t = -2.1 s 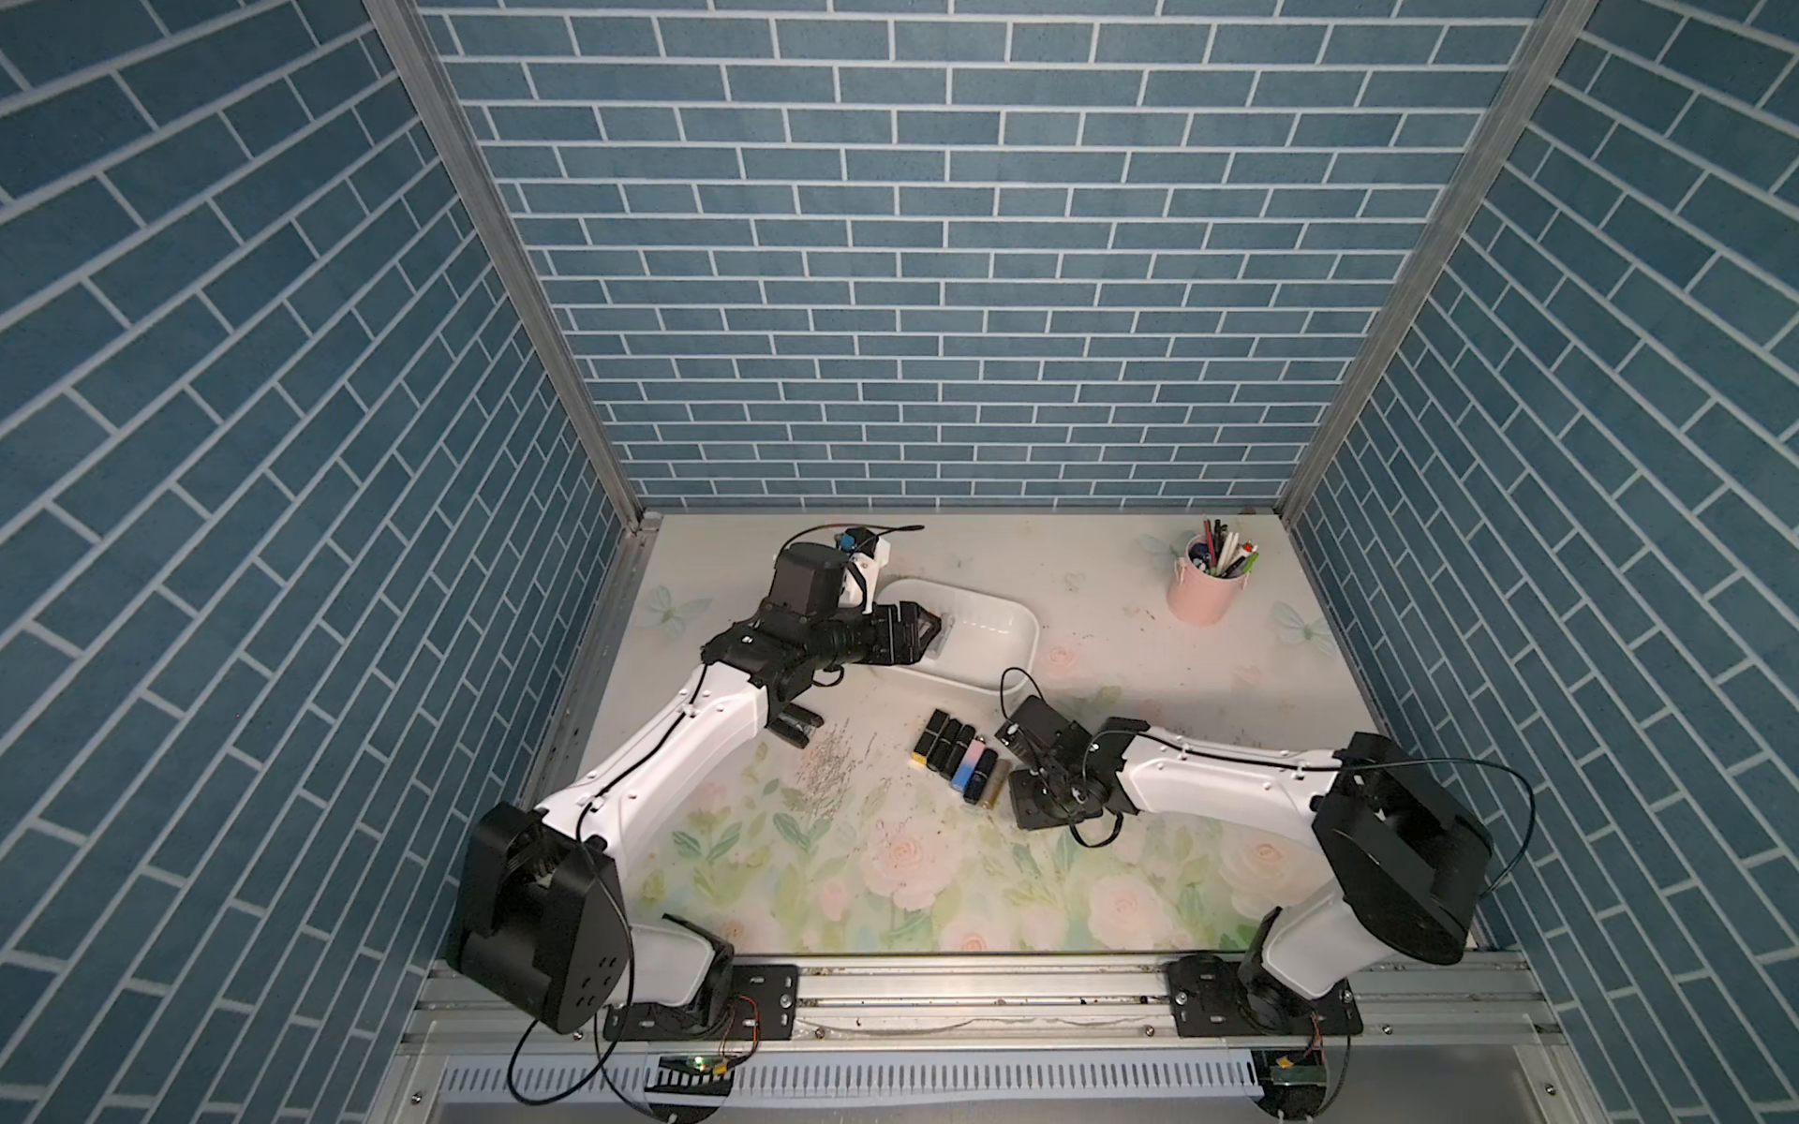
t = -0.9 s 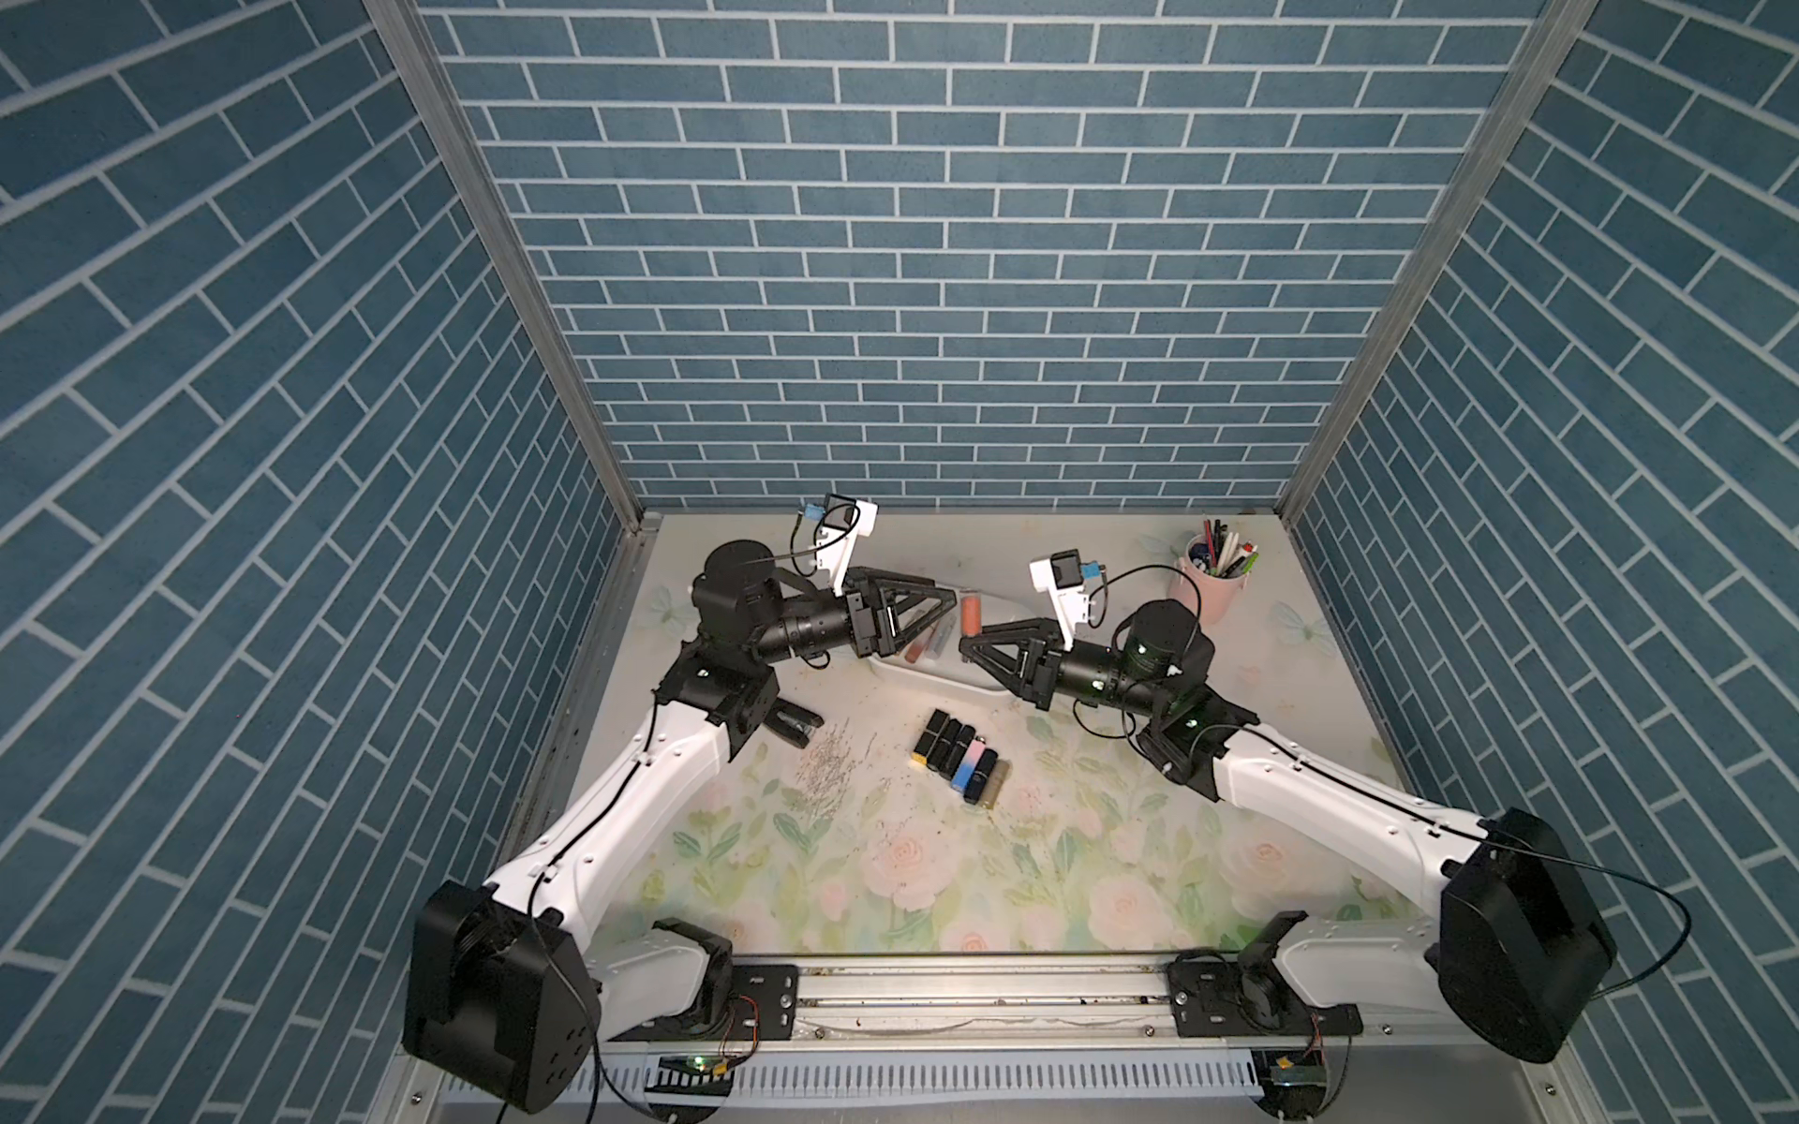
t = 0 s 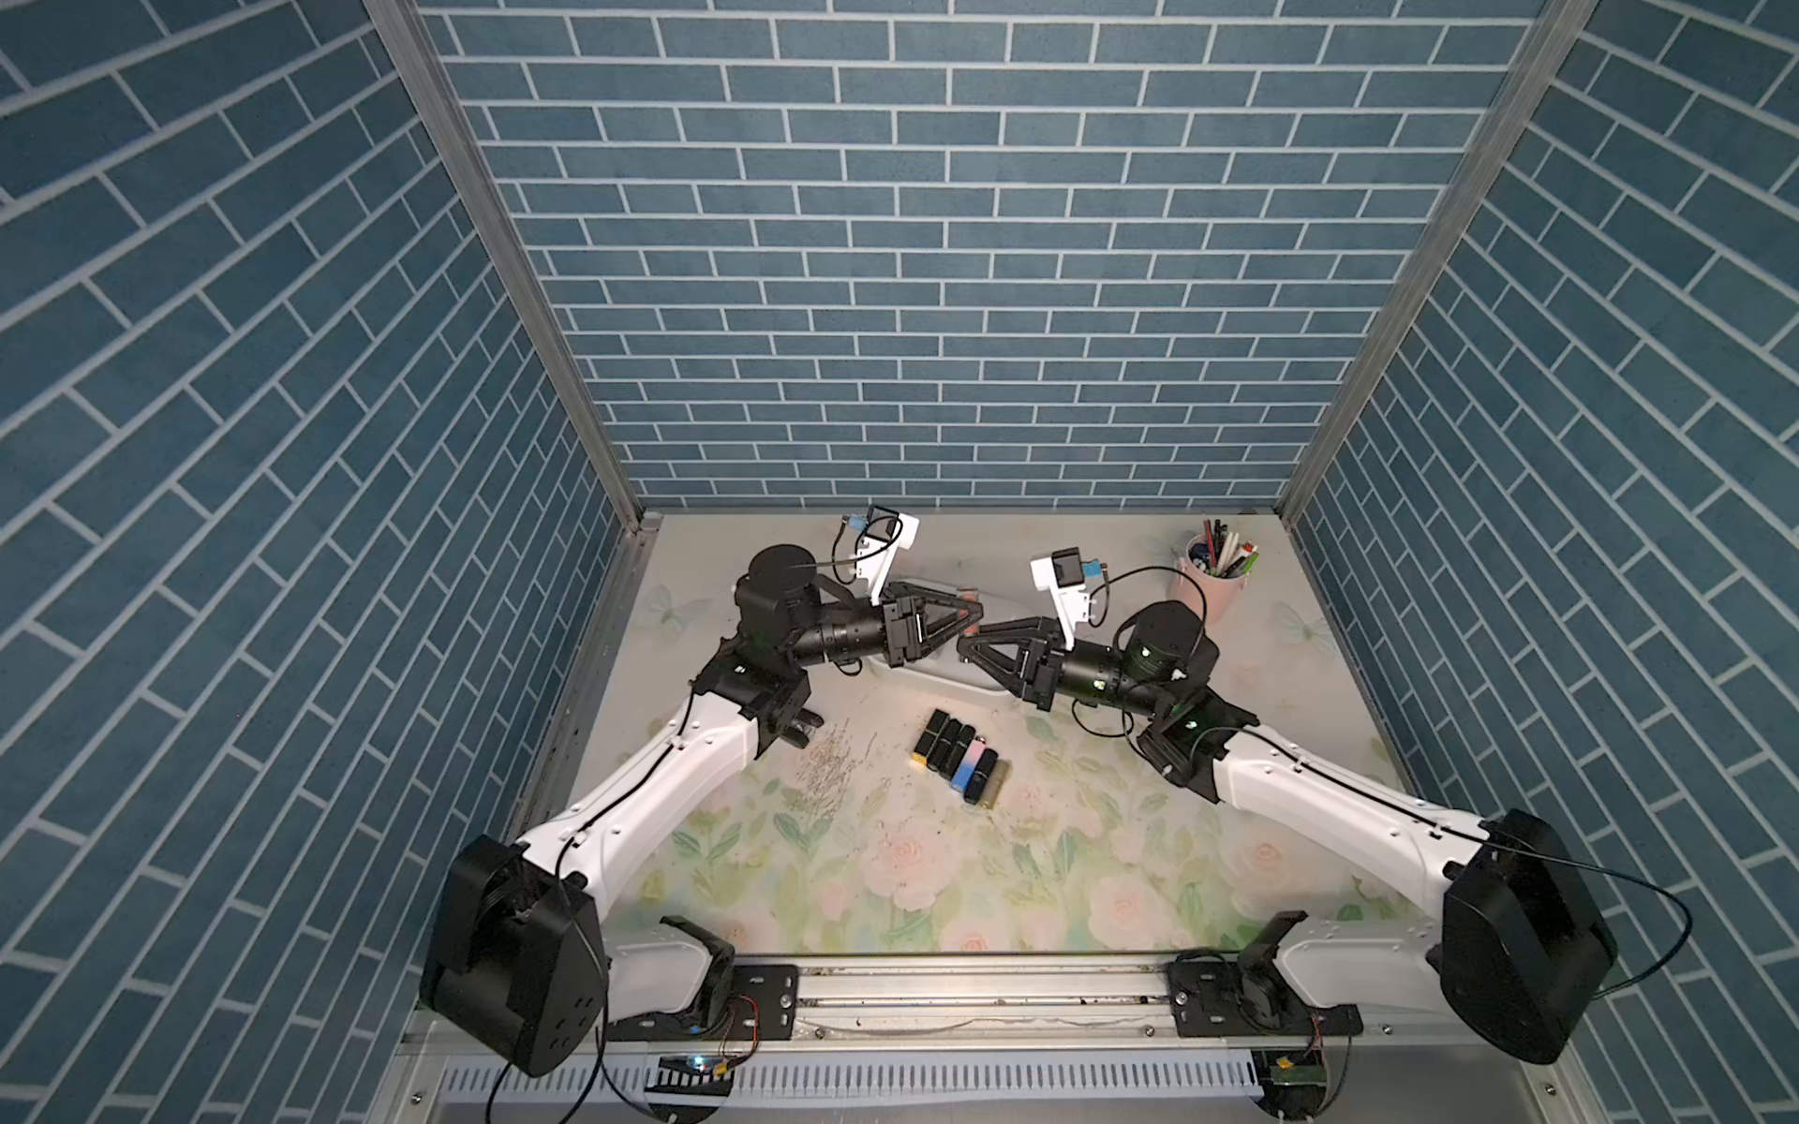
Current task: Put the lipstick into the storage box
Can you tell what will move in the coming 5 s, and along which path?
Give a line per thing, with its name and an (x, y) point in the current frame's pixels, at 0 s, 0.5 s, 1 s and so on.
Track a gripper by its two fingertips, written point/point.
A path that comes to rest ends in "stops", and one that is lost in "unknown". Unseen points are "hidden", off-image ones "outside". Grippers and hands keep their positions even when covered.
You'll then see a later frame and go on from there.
coral lipstick tube: (970, 624) (973, 617) (981, 599) hidden hidden hidden hidden hidden (976, 645) (997, 649) (1012, 655)
robot's left gripper: (976, 606)/(981, 611) (979, 609)/(986, 613) (967, 570)/(979, 572) (965, 587)/(980, 590) (963, 611)/(977, 616) (961, 623)/(975, 628) (953, 622)/(978, 631) (949, 615)/(983, 627) (938, 594)/(979, 606) (920, 612)/(964, 623) (916, 622)/(960, 633)
robot's right gripper: (959, 643)/(962, 636) (958, 644)/(968, 627) (1018, 629)/(1046, 623) (1036, 712)/(1075, 714) (1039, 721)/(1079, 723) (1032, 730)/(1073, 731) (1013, 751)/(1055, 749) (989, 773)/(1026, 769) (984, 786)/(1015, 781) stops

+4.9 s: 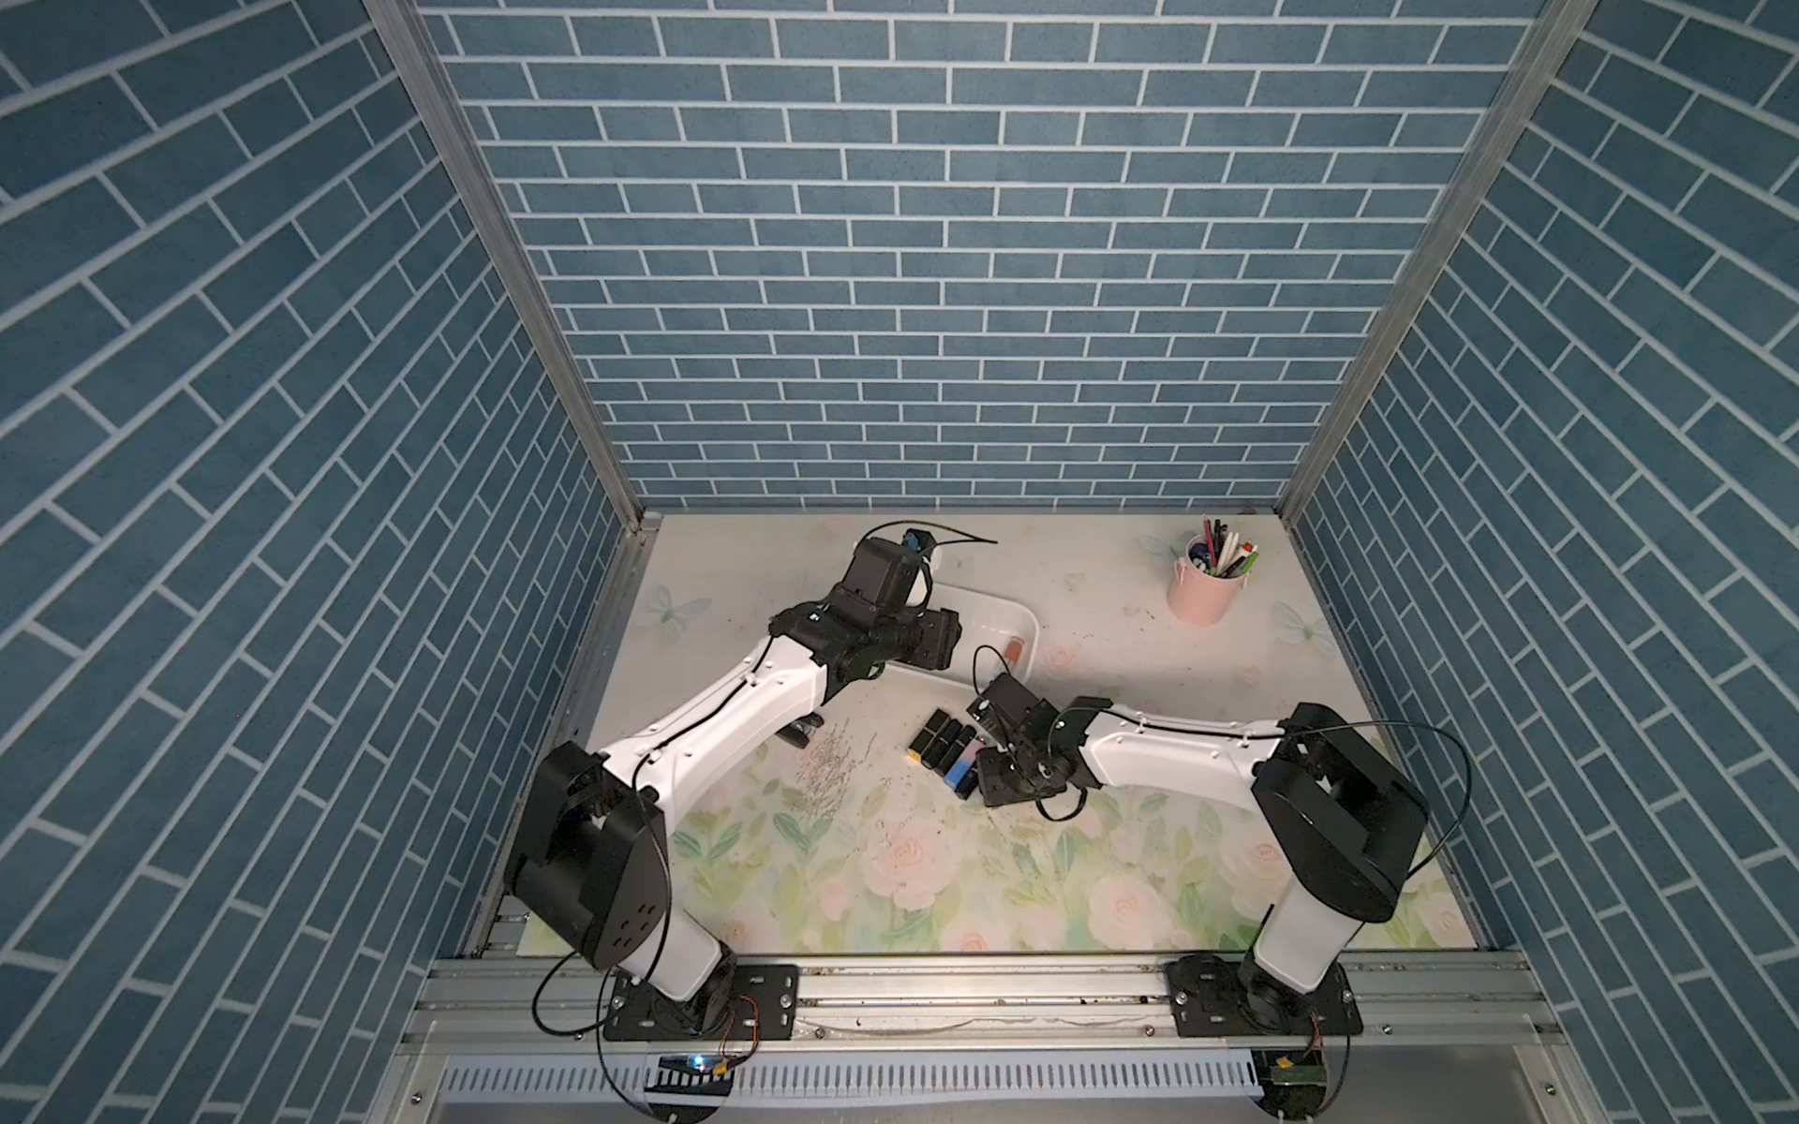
gold lipstick tube: hidden hidden hidden (1006, 658) (988, 634) (977, 617) (978, 617) (978, 618) (978, 618) (970, 610) (958, 619)
robot's left gripper: (916, 622)/(960, 633) (917, 622)/(961, 633) (910, 629)/(956, 637) (899, 606)/(946, 607) (928, 575)/(958, 591) (941, 574)/(963, 593) (974, 589)/(990, 603) (989, 594)/(993, 599) (989, 598)/(994, 603) (978, 578)/(988, 580) (971, 598)/(984, 602)
robot's right gripper: (981, 788)/(1011, 783) (990, 792)/(1015, 788) (1003, 793)/(1017, 791) (1022, 709)/(1036, 708) (976, 625)/(984, 622) (971, 615)/(974, 609) (974, 619)/(976, 612) (974, 622)/(976, 615) (972, 627)/(979, 611) (1020, 610)/(1046, 600) (1034, 669)/(1070, 670)

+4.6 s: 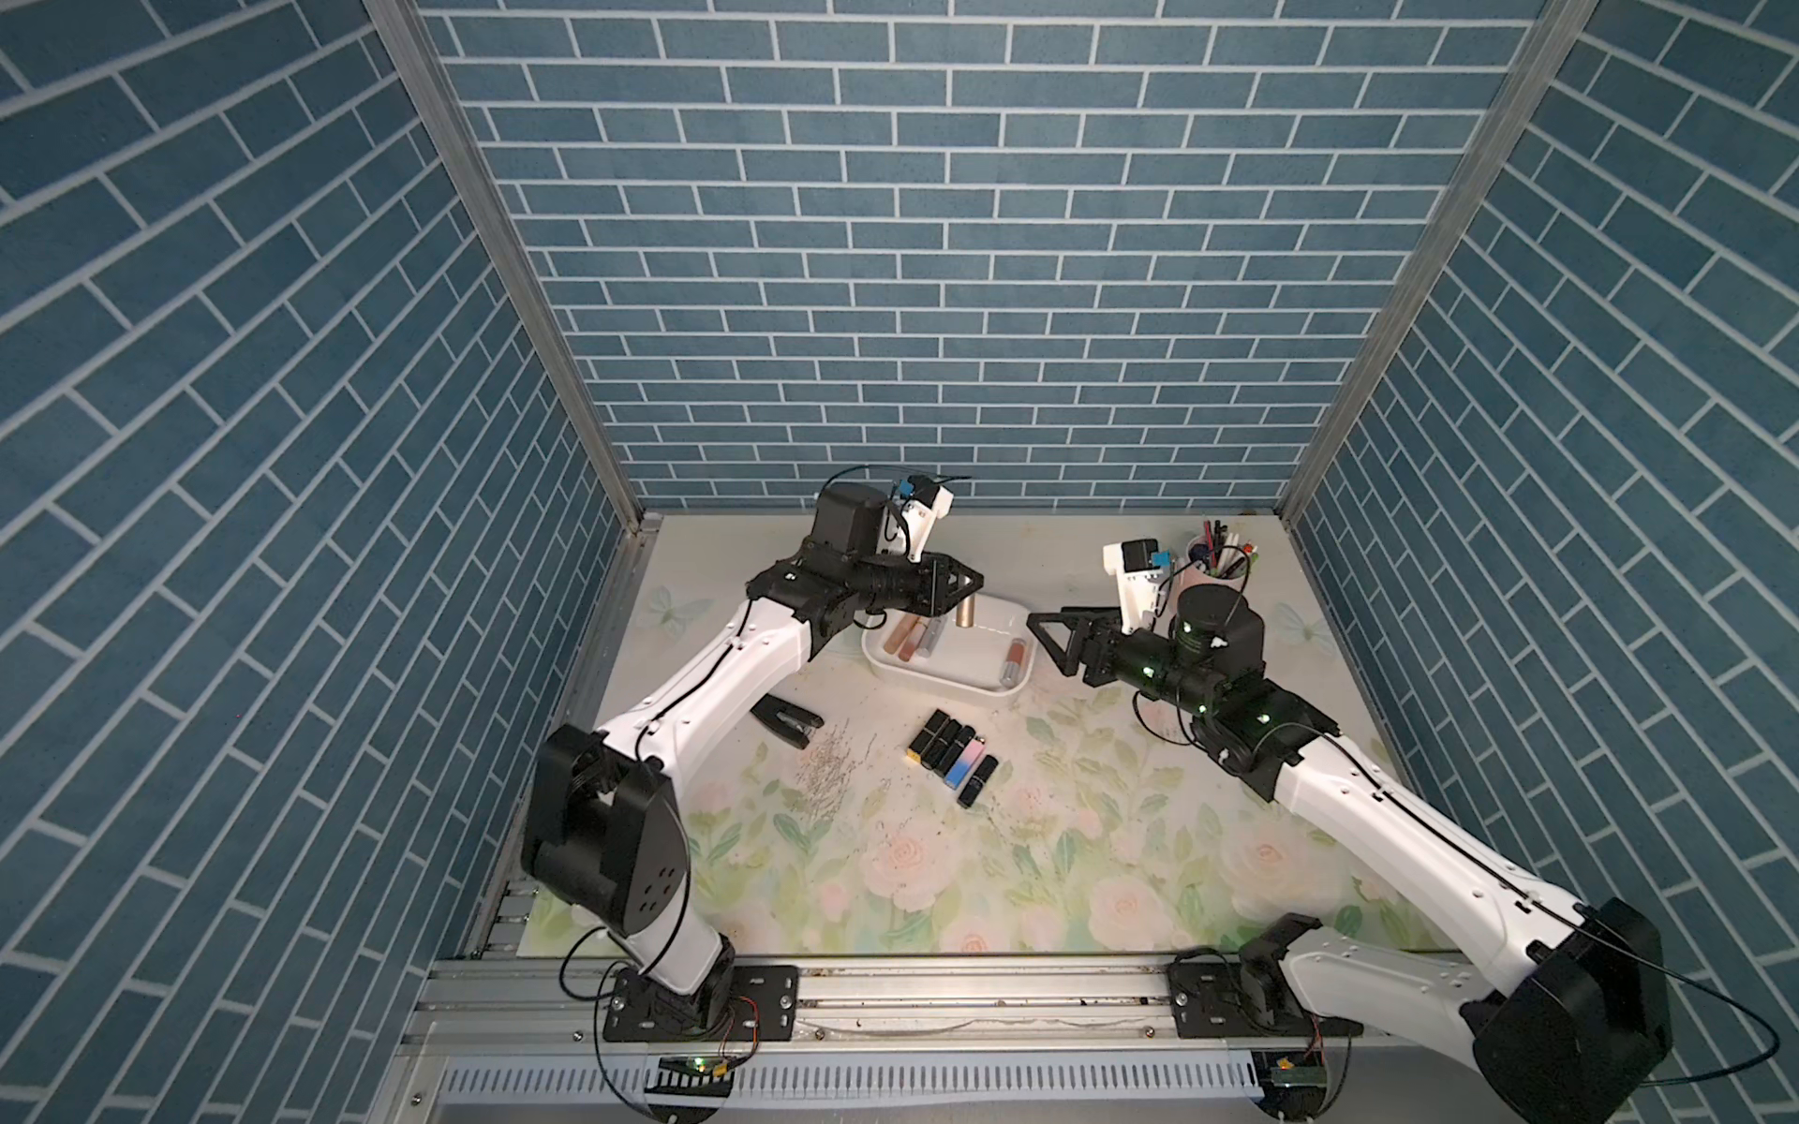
gold lipstick tube: (967, 607) (956, 623) (947, 635) hidden hidden hidden (942, 635) stops
robot's left gripper: (970, 578)/(981, 580) (967, 608)/(980, 613) (953, 614)/(966, 619) (952, 619)/(964, 625) (946, 618)/(966, 628) (940, 618)/(974, 633) (927, 569)/(973, 582) (892, 602)/(940, 614) stops
robot's right gripper: (1029, 619)/(1059, 613) (1034, 677)/(1070, 678) (1019, 710)/(1057, 709) (1012, 719)/(1050, 715) (993, 738)/(1032, 734) (977, 764)/(1017, 759) (966, 782)/(1000, 777) (962, 784)/(994, 779) (955, 780)/(988, 775) (964, 788)/(997, 782) (979, 793)/(999, 789)

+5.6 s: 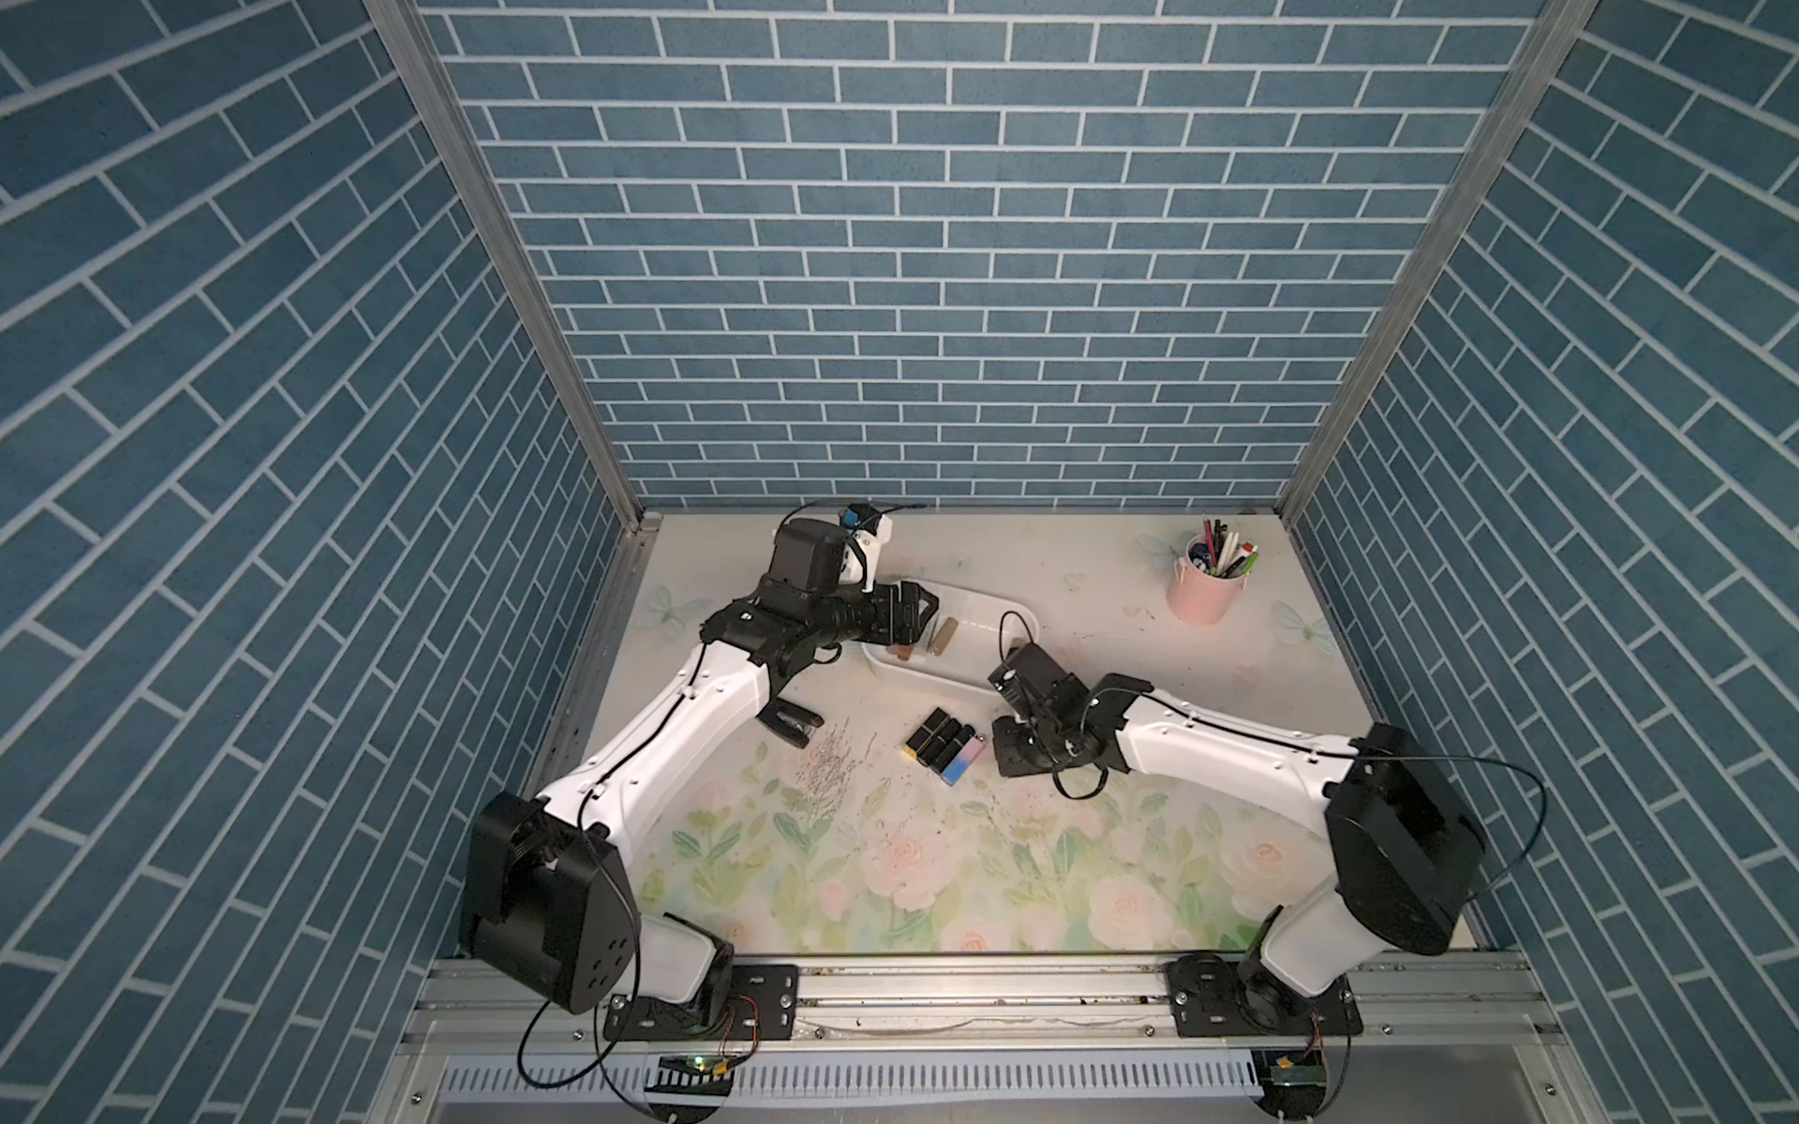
black lipstick tube: hidden (1001, 649) (989, 629) (982, 623) (981, 627) (974, 619) (963, 614) (961, 627) stops
robot's left gripper: (886, 598)/(936, 603) (927, 589)/(964, 596) (958, 578)/(982, 590) (981, 587)/(994, 595) (991, 592)/(997, 596) (988, 592)/(996, 595) (964, 583)/(977, 586) (967, 600)/(980, 604) (965, 615)/(977, 620) stops
robot's right gripper: (1002, 754)/(1017, 752) (992, 658)/(1002, 656) (977, 629)/(983, 623) (973, 632)/(978, 626) (975, 632)/(979, 626) (976, 636)/(994, 619) (1035, 653)/(1075, 654) (1043, 696)/(1085, 698) (1045, 707)/(1087, 708) stops

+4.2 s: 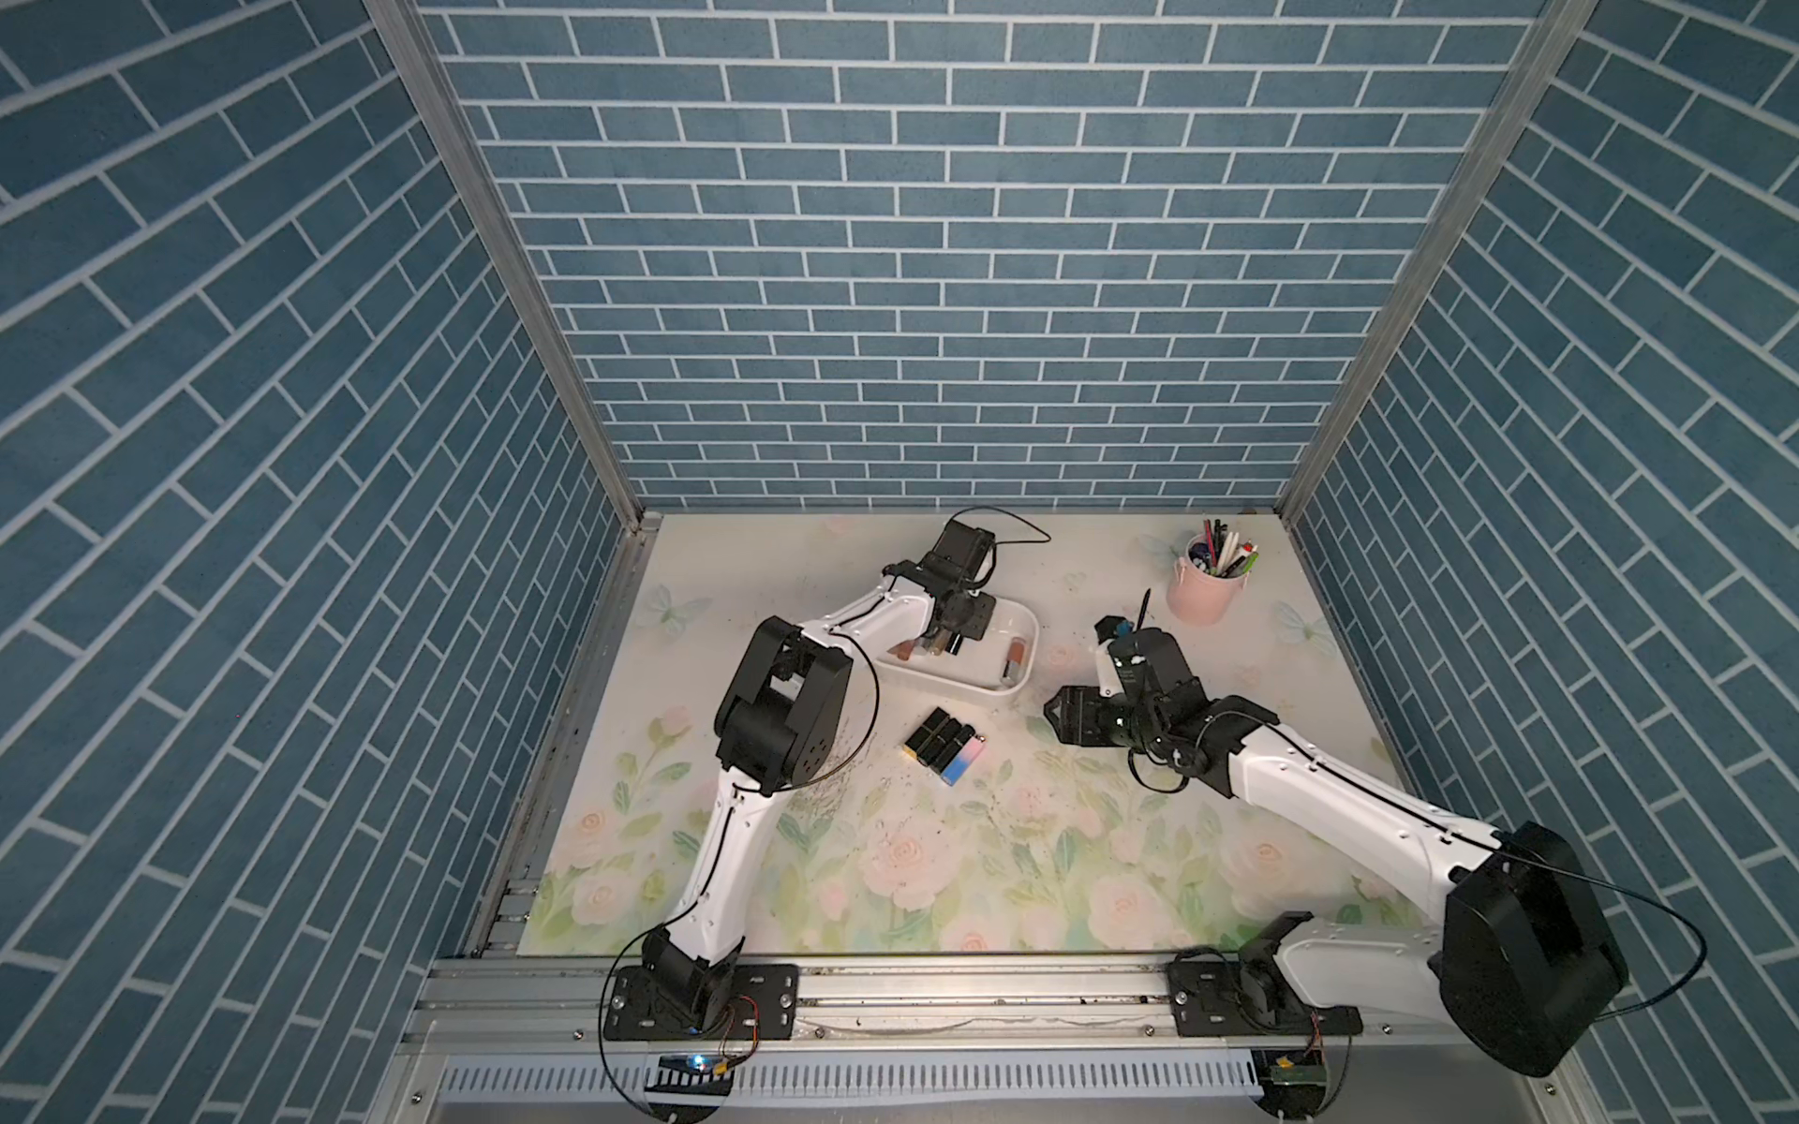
pink and blue lipstick tube: (961, 762) (961, 762) (961, 762) (961, 762) (961, 762) (961, 762) (961, 762) (961, 762) hidden hidden (987, 733)
robot's left gripper: (964, 611)/(976, 615) (961, 608)/(978, 615) (953, 614)/(984, 627) (937, 543)/(984, 557) (878, 640)/(926, 648) (857, 650)/(906, 656) (847, 649)/(896, 653) (847, 651)/(896, 656) (848, 652)/(898, 656) (852, 651)/(903, 655) (866, 638)/(916, 635)
robot's right gripper: (1046, 710)/(1087, 711) (1046, 712)/(1088, 712) (1045, 713)/(1087, 714) (979, 730)/(1023, 726) (954, 755)/(999, 751) (948, 758)/(992, 754) (945, 759)/(987, 755) (949, 764)/(988, 760) (966, 777)/(1004, 771) (989, 781)/(1004, 777) (983, 752)/(997, 749)

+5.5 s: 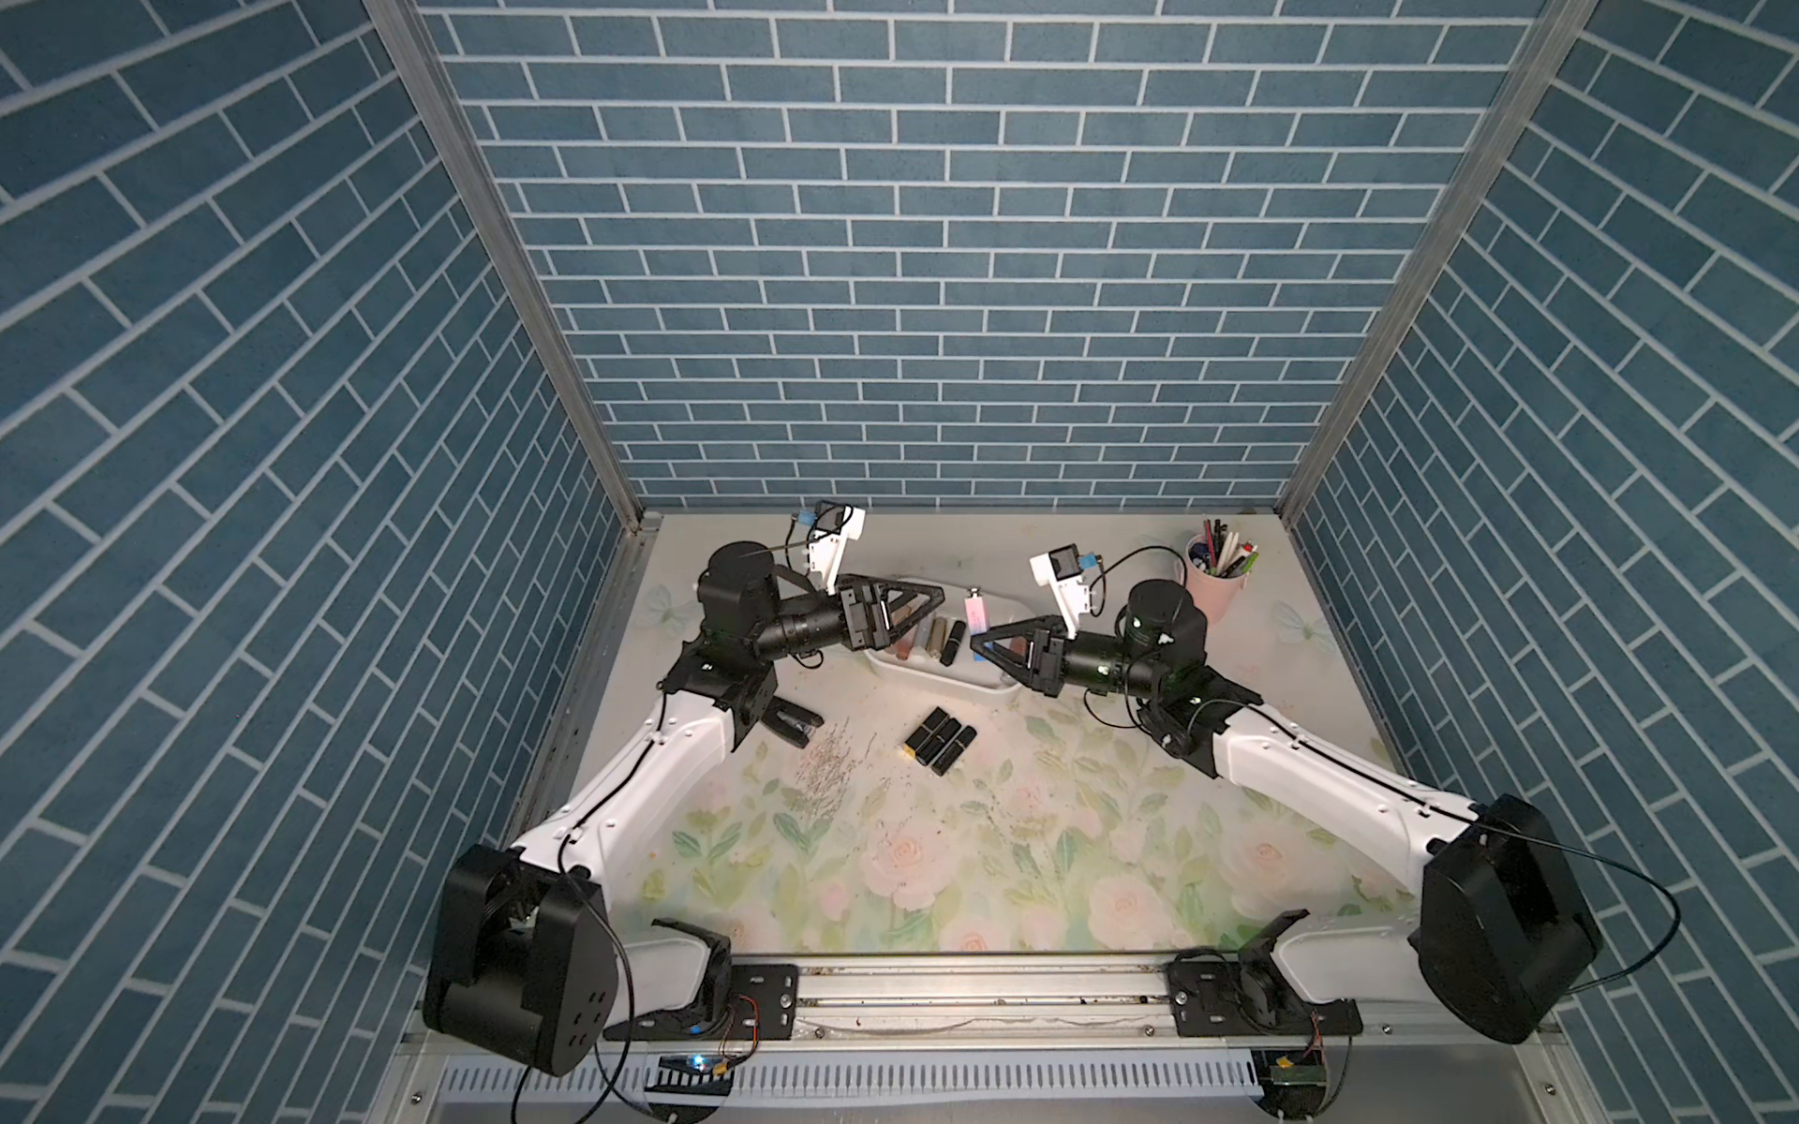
robot's left gripper: (916, 589)/(942, 595) (959, 586)/(974, 597) (997, 598)/(1002, 606) (998, 601)/(1002, 607) (999, 601)/(1003, 606) (995, 584)/(1002, 587) (979, 580)/(993, 584) (962, 612)/(976, 616) (967, 616)/(980, 620) (969, 628)/(982, 632) (962, 635)/(985, 643)
robot's right gripper: (973, 640)/(979, 636) (974, 631)/(974, 625) (976, 633)/(975, 626) (976, 634)/(975, 628) (977, 637)/(974, 624) (1024, 612)/(1027, 595) (1062, 651)/(1098, 654) (1067, 674)/(1105, 676) stops

